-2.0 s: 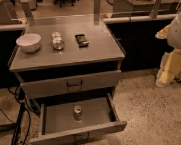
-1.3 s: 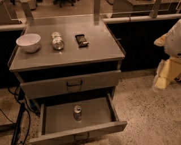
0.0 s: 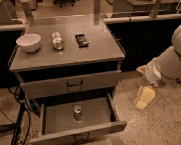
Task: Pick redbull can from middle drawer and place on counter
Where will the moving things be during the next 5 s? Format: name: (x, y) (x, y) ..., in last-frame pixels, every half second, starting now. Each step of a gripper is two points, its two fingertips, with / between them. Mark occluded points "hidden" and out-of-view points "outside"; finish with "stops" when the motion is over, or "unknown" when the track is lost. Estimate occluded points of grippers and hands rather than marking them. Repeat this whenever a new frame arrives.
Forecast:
robot gripper with yellow fingers: (138, 109)/(137, 70) (128, 117)/(129, 80) (119, 122)/(122, 88) (110, 127)/(114, 95) (101, 131)/(106, 101) (99, 130)/(104, 101) (96, 129)/(102, 101) (90, 125)/(98, 99) (87, 125)/(95, 100) (83, 125)/(92, 101) (80, 126)/(89, 102)

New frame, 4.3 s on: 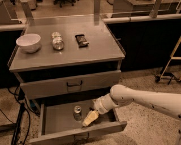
slim Red Bull can: (78, 113) (78, 113) (78, 113) (78, 113) (78, 113) (78, 113) (78, 113) (78, 113) (79, 112) (79, 111) (82, 109)
robot gripper with yellow fingers: (84, 125)/(92, 101) (81, 125)/(90, 102) (77, 126)/(87, 103) (75, 126)/(85, 103) (74, 124)/(84, 102) (73, 122)/(82, 101) (73, 119)/(81, 102) (74, 115)/(78, 104) (74, 112)/(78, 105) (75, 111)/(79, 104) (77, 109)/(81, 102)

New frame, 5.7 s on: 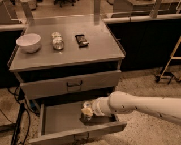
slim Red Bull can: (87, 111) (89, 108) (96, 100) (102, 93) (105, 91) (111, 81) (116, 76) (117, 75) (119, 69) (122, 63) (120, 59)
robot gripper with yellow fingers: (82, 110)/(86, 104) (84, 106)/(88, 100) (90, 99)/(94, 93) (96, 92)/(99, 86) (98, 89)/(102, 83) (105, 79)/(108, 73) (109, 74)/(113, 68) (110, 72)/(114, 67) (111, 67)/(116, 61) (114, 60)/(119, 55) (113, 56)/(118, 50)

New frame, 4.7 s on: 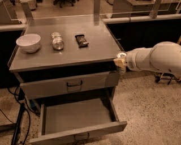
slim Red Bull can: (122, 63) (120, 57) (123, 56) (127, 55) (124, 51) (124, 40) (122, 37) (118, 34) (114, 30) (111, 29) (107, 31)
robot gripper with yellow fingers: (114, 60)/(119, 55) (112, 54)/(117, 48) (116, 52)/(120, 46) (119, 52)/(124, 45) (117, 47)/(121, 41) (116, 36)/(121, 30) (114, 33)/(119, 27) (111, 29)/(116, 23) (107, 25)/(112, 20) (105, 24)/(110, 18) (102, 26)/(106, 21)

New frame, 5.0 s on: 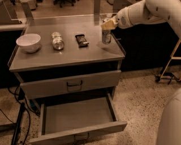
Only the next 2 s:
slim Red Bull can: (107, 31) (104, 34) (103, 36) stops
robot gripper with yellow fingers: (102, 26)/(106, 21) (99, 29)/(103, 24) (98, 31)/(102, 25) stops

